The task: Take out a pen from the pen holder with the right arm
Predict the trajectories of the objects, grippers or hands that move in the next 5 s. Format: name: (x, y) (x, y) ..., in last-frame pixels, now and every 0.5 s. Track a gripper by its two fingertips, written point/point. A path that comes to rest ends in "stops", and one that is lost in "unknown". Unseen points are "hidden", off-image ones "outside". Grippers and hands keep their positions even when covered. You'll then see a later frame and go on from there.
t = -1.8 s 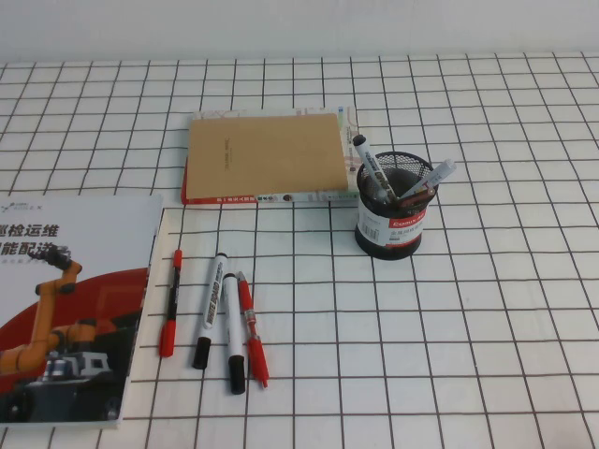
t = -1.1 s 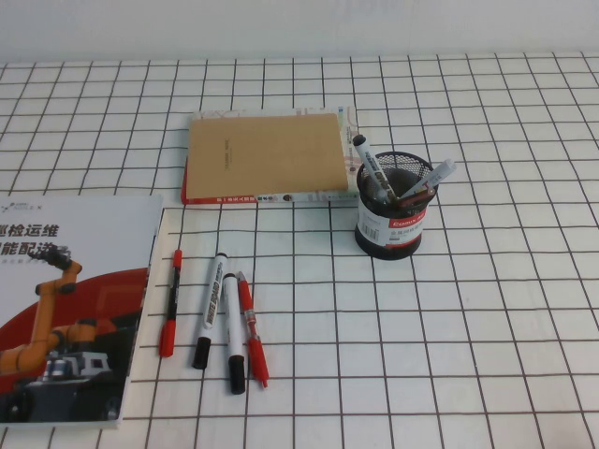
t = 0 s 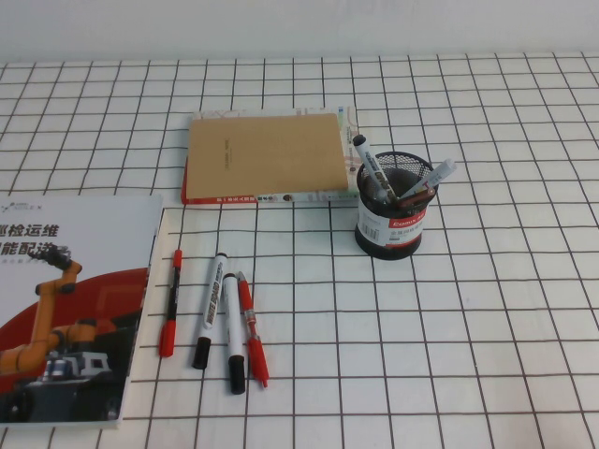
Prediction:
white paint marker: (416, 193) (416, 193) (416, 193) (416, 193) (416, 193) (416, 193) (416, 193) (416, 193) (416, 193) (415, 192) (421, 178)
black robot gripper: outside outside outside (523, 217)/(541, 215) (472, 193)/(502, 189) (446, 205)/(489, 200) (434, 183)/(475, 184) (430, 156)/(469, 160) (429, 145)/(464, 150) (429, 145)/(452, 148) (442, 117)/(460, 118)

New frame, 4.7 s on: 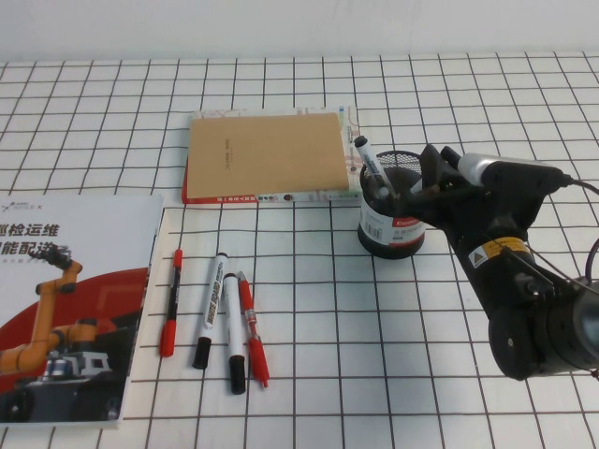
white paint marker: (415, 192) (426, 168) (436, 144) (410, 183) (359, 263) (313, 326) (288, 320) (278, 320) (269, 322) stops
black robot gripper: (430, 145)/(446, 147) (449, 98)/(468, 99) (469, 51)/(490, 51) (431, 90)/(452, 89) (354, 186)/(373, 183) (288, 264)/(305, 260) (261, 269)/(280, 264) (248, 272)/(271, 266) (241, 250)/(272, 245) (311, 271)/(342, 264) (432, 320)/(457, 310)

